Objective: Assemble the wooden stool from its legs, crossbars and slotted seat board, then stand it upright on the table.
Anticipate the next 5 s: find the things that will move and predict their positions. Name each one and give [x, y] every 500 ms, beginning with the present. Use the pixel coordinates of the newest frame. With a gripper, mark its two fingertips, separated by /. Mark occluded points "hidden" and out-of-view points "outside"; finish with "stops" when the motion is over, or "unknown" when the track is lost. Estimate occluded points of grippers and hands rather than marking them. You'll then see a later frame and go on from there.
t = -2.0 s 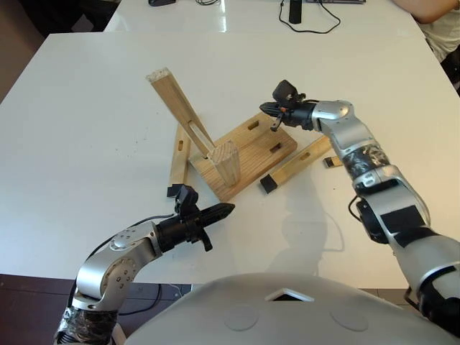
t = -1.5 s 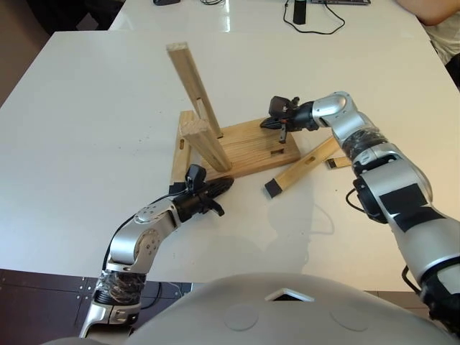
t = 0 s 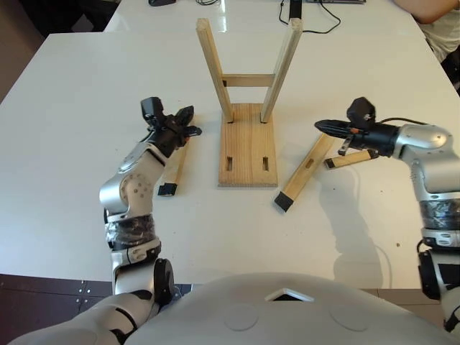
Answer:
short wooden crossbar with black ends: [351, 159] [354, 162] [357, 165] [360, 169] [361, 170] [356, 168] [350, 166] [346, 165] [346, 165] [347, 135] [348, 91]
left gripper: [191, 106]/[193, 108] [204, 105]/[206, 106] [217, 103]/[219, 105] [213, 105]/[216, 107] [211, 109]/[213, 111] [204, 119]/[206, 120] [195, 130]/[198, 131] [190, 136]/[193, 137] [188, 133]/[191, 134] [172, 95]/[175, 96] [161, 21]/[176, 22]
right gripper: [315, 125]/[316, 123] [320, 139]/[321, 137] [325, 153]/[326, 150] [348, 153]/[348, 151] [380, 168]/[381, 166] [372, 172]/[377, 169] [353, 173]/[364, 169] [339, 176]/[357, 170] [339, 180]/[359, 175] [343, 150]/[356, 150] [326, 54]/[339, 55]

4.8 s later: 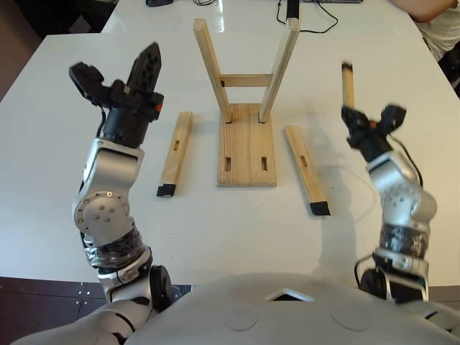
slotted wooden leg with black tip: [177, 153] [177, 153] [177, 153] [177, 153] [178, 153] [182, 154] [178, 155] [181, 156] [185, 159] [179, 153] [170, 145]
short wooden crossbar with black ends: [348, 91] hidden [267, 30] [236, 47] [133, 122] [159, 148] [158, 126] [161, 134] [168, 136] [164, 127] [152, 121]
left gripper: [154, 42]/[157, 44] [179, 0]/[204, 0] [219, 0]/[243, 0] [198, 17]/[216, 18] [129, 94]/[141, 100] [162, 123]/[171, 131] [160, 100]/[170, 109] [164, 111]/[173, 119] [176, 114]/[183, 124] [166, 101]/[175, 110] [126, 75]/[147, 78]
right gripper: [342, 107]/[355, 109] [307, 15]/[320, 12] [300, 77]/[304, 60] [300, 84]/[301, 66] [287, 104]/[296, 94] [288, 101]/[298, 96] [293, 102]/[304, 99] [294, 103]/[304, 101] [294, 103]/[304, 100] [298, 99]/[309, 99] [298, 94]/[310, 93]

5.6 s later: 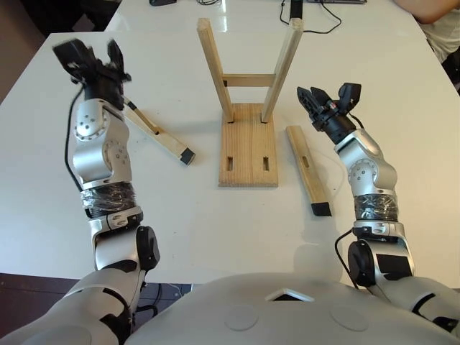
slotted wooden leg with black tip: [158, 135] [158, 133] [159, 132] [149, 111] [134, 77] [118, 43] hidden [257, 40] [288, 64] [294, 72] [300, 105]
short wooden crossbar with black ends: [138, 114] [137, 113] [141, 109] [126, 85] [98, 48] [69, 12] hidden hidden [224, 18] [215, 34] [244, 101]
left gripper: [79, 43]/[113, 40] [84, 102]/[111, 98] [125, 136]/[145, 132] [146, 120]/[163, 114] [132, 90]/[148, 81] [118, 61]/[134, 48] [145, 20]/[169, 30] [228, 64]/[248, 91] [243, 92]/[260, 121] [244, 102]/[259, 131] [209, 121]/[224, 140]
right gripper: [298, 87]/[311, 87] [297, 95]/[310, 95] [296, 99]/[309, 99] [303, 83]/[318, 82] [317, 56]/[336, 56] [331, 29]/[354, 29] [319, 0]/[338, 0] [295, 7]/[298, 0] [289, 24]/[282, 3] [284, 41]/[275, 13] [277, 106]/[277, 83]

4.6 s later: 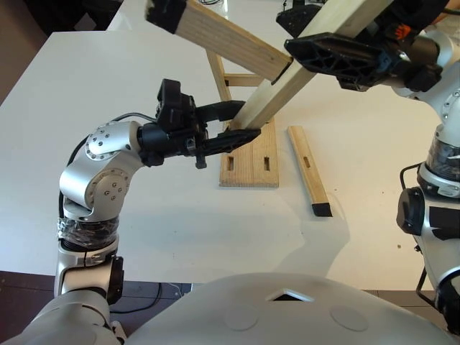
wooden seat board with two attached legs: [249, 111] [249, 111] [249, 111] [253, 108] [249, 103] stops
slotted wooden leg with black tip: [297, 73] [301, 113] [303, 124] [297, 129] [289, 126] [284, 124] stops
slotted wooden leg with black tip: [308, 170] [308, 170] [308, 170] [308, 170] [308, 170] [308, 170] [313, 167] [318, 165] [318, 165] [328, 110] [313, 45]
short wooden crossbar with black ends: [219, 38] [250, 116] [254, 127] [251, 134] [245, 131] [241, 127] stops
left gripper: [246, 103]/[261, 132] [200, 125]/[215, 142] [178, 107]/[198, 115] [178, 105]/[199, 111] [184, 108]/[204, 111] [175, 109]/[194, 109] [159, 119]/[178, 116] [151, 126]/[170, 121] [154, 130]/[173, 125] [63, 65]/[74, 50] [148, 11]/[186, 8]
right gripper: [285, 44]/[276, 17] [275, 121]/[277, 100] [279, 132]/[280, 111] [273, 139]/[273, 118] [266, 136]/[266, 115] [292, 147]/[297, 124] [310, 177]/[317, 154] [314, 175]/[328, 155] [316, 179]/[330, 166] [326, 129]/[344, 125] [311, 71]/[330, 49]

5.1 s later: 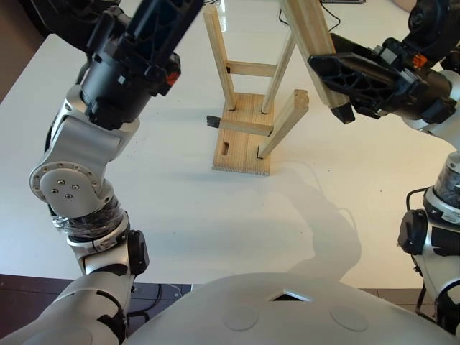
wooden seat board with two attached legs: [248, 99] [248, 99] [248, 99] [248, 99] [250, 101] [254, 104] [256, 105] [247, 100] [242, 99] [244, 98] [244, 96]
slotted wooden leg with black tip: [283, 124] [283, 124] [283, 124] [283, 124] [294, 121] [312, 116] [326, 110] [316, 105] [308, 106] [311, 102] [306, 101]
slotted wooden leg with black tip: [310, 32] [245, 62] [229, 63] [107, 61] [101, 79] [172, 111] [231, 137] [231, 137] [231, 132] [238, 129] [234, 124]
short wooden crossbar with black ends: [240, 127] [240, 127] [240, 127] [240, 127] [251, 127] [270, 129] [285, 128] [277, 124] [271, 122] [274, 120] [268, 119]
left gripper: [165, 0]/[208, 0] [267, 0]/[285, 12] [270, 14]/[280, 29] [118, 26]/[134, 33] [104, 52]/[121, 59] [183, 86]/[198, 101] [247, 116]/[259, 135] [248, 117]/[259, 136] [247, 114]/[258, 132] [253, 111]/[264, 129] [243, 108]/[255, 127]
right gripper: [308, 59]/[327, 34] [290, 126]/[296, 91] [285, 134]/[290, 101] [333, 38]/[355, 29] [351, 24]/[376, 22] [349, 64]/[368, 58] [346, 96]/[360, 86] [323, 81]/[338, 67] [274, 63]/[283, 45] [347, 24]/[362, 17] [378, 19]/[392, 18]

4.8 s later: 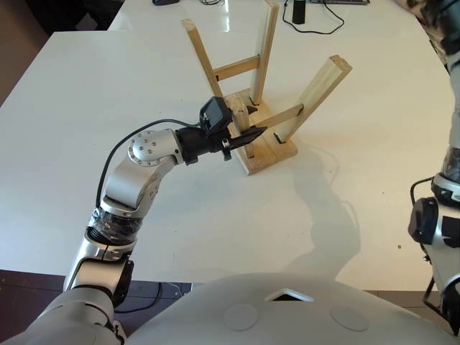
wooden seat board with two attached legs: [245, 97] [243, 93] [242, 90] [246, 89] [248, 88] [249, 89] [249, 90] [250, 90] [250, 90] [246, 102] [243, 110]
slotted wooden leg with black tip: [313, 99] [296, 105] [283, 109] [287, 108] [290, 105] [289, 107] [290, 108] [291, 109] [292, 110] [259, 129] [236, 142]
slotted wooden leg with black tip: [243, 128] [220, 119] [203, 111] [207, 110] [211, 110] [209, 113] [210, 113] [211, 112] [211, 112] [187, 112] [170, 111]
short wooden crossbar with black ends: [276, 119] [257, 119] [242, 119] [246, 118] [249, 116] [248, 119] [249, 120] [250, 120] [250, 121] [224, 129] [206, 134]
left gripper: [257, 109]/[267, 127] [221, 106]/[237, 127] [179, 102]/[200, 121] [138, 101]/[152, 100] [173, 104]/[177, 103] [204, 114]/[208, 115] [208, 76]/[212, 77] [212, 38]/[216, 39] [166, 60]/[170, 62] [172, 138]/[175, 140] [196, 171]/[198, 173]
right gripper: [392, 0]/[410, 0] [356, 47]/[366, 46] [326, 85]/[329, 82] [317, 82]/[321, 82] [315, 79]/[318, 78] [297, 90]/[301, 88] [288, 67]/[291, 65] [279, 44]/[282, 41] [280, 65]/[282, 62] [254, 133]/[255, 131] [271, 125]/[272, 123]

